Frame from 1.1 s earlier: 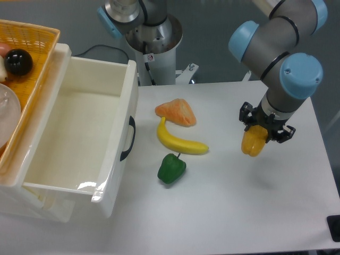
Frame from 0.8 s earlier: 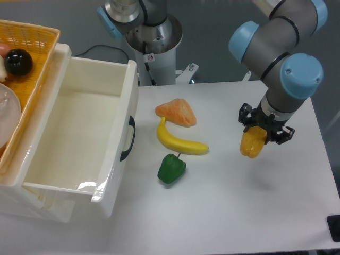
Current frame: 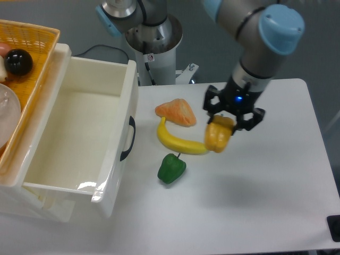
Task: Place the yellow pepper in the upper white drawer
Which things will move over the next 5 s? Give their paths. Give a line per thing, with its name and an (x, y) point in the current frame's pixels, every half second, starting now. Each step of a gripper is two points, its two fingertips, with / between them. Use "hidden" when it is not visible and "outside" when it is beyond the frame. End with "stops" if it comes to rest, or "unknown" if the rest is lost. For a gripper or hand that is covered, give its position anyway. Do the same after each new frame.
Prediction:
yellow bell pepper: (218, 135) (189, 130) (161, 124) (124, 117) (98, 120) (80, 126) (75, 130) (73, 132) (74, 136) (75, 141) (76, 141)
gripper: (222, 128)/(214, 125) (194, 125)/(185, 121) (164, 119)/(155, 115) (127, 110)/(118, 105) (98, 116)/(90, 110) (86, 122)/(77, 116) (81, 127)/(73, 121) (81, 128)/(71, 121) (84, 133)/(66, 119) (86, 134)/(64, 118) (90, 137)/(63, 117)

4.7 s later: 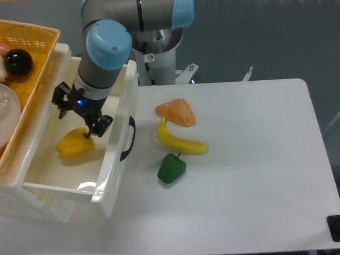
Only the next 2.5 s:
gripper: (86, 134)/(64, 118) (99, 138)/(70, 119) (135, 129)/(101, 112) (181, 121)/(146, 107) (234, 107)/(203, 95) (261, 94)/(239, 74)

